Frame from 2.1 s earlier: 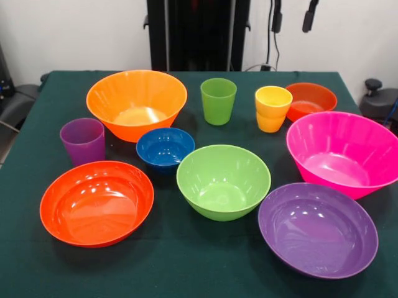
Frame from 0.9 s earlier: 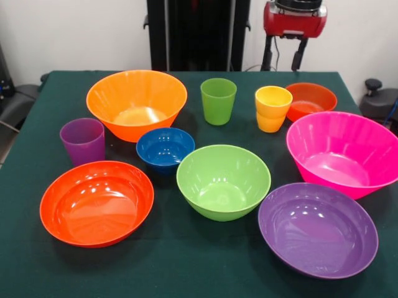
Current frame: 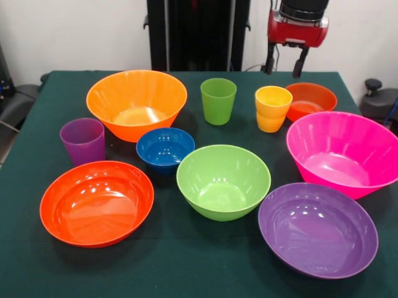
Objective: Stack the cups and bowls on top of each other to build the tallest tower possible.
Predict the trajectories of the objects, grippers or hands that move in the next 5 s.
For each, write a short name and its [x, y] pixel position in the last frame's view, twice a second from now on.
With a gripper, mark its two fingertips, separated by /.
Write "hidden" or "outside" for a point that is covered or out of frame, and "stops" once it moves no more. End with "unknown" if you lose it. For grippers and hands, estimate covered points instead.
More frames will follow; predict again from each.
gripper: [293, 77]/[272, 75] [294, 77]/[274, 74] [302, 76]/[281, 74] [308, 78]/[287, 75] [303, 79]/[282, 75] [305, 77]/[284, 73] [321, 58]/[298, 52] [330, 69]/[304, 63] [315, 103]/[287, 95] [311, 112]/[284, 103] [327, 88]/[298, 79]

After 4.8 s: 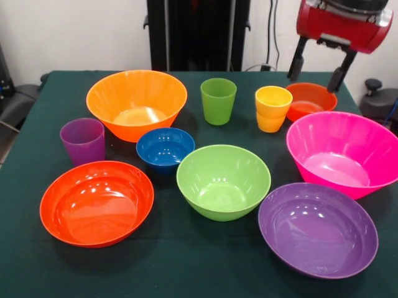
gripper: [325, 93]/[296, 84] [315, 47]/[283, 39] [249, 20]/[220, 13] [219, 48]/[192, 40] [271, 78]/[243, 72] [295, 99]/[269, 94] [311, 116]/[286, 111] [325, 124]/[301, 119] [310, 130]/[286, 125] [284, 129]/[262, 122] [285, 142]/[263, 135]

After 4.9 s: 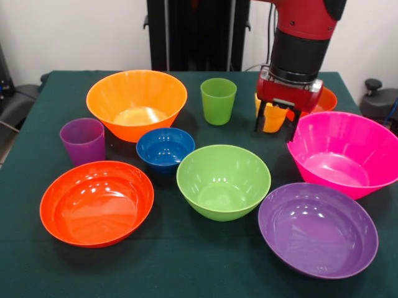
large pink bowl: [344, 154] [344, 154] [343, 155] [343, 151] [333, 135] [341, 124] [346, 126] [344, 128] [343, 129] [341, 131] [341, 133]
gripper: [284, 139]/[262, 133] [287, 144]/[265, 137] [285, 141]/[263, 134] [287, 144]/[265, 138] [292, 162]/[269, 158] [313, 164]/[290, 161] [322, 134]/[299, 133] [308, 117]/[286, 115] [294, 117]/[273, 116] [289, 117]/[269, 116] [296, 112]/[276, 114]

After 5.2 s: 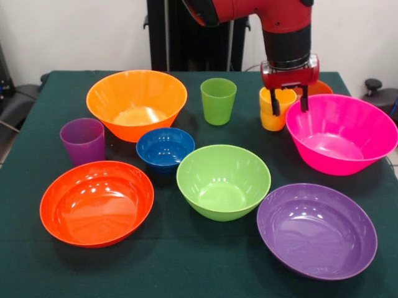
large pink bowl: [341, 133] [341, 133] [342, 134] [343, 135] [343, 135] [341, 133] [341, 131] [339, 125] [334, 127] [336, 130] [342, 117]
gripper: [303, 112]/[282, 114] [310, 114]/[290, 117] [312, 122]/[292, 126] [312, 128]/[292, 132] [303, 129]/[283, 132] [292, 130]/[291, 131] [292, 130]/[291, 130] [297, 119]/[297, 119] [284, 121]/[284, 121] [281, 124]/[281, 124] [290, 112]/[290, 112]

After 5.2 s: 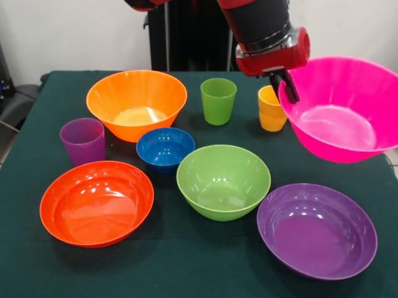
large pink bowl: [345, 109] [330, 95] [296, 89] [270, 94] [260, 100] [249, 108] [239, 117] [237, 129] [245, 143] [253, 144] [254, 142]
gripper: [291, 106]/[291, 106] [283, 84]/[283, 84] [246, 79]/[246, 79] [221, 85]/[221, 85] [211, 91]/[211, 91] [200, 98]/[200, 98] [186, 107]/[186, 107] [180, 122]/[180, 122] [187, 137]/[187, 137] [198, 141]/[198, 141] [208, 139]/[208, 139]

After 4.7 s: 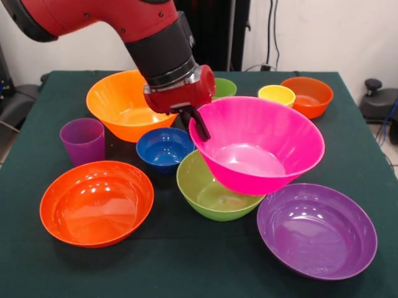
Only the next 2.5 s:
large pink bowl: [256, 144] [253, 141] [241, 142] [226, 153] [221, 155] [222, 156]
gripper: [204, 141]/[204, 141] [207, 138]/[207, 138] [195, 142]/[195, 142] [187, 140]/[187, 140] [179, 144]/[179, 144] [178, 144]/[178, 144]

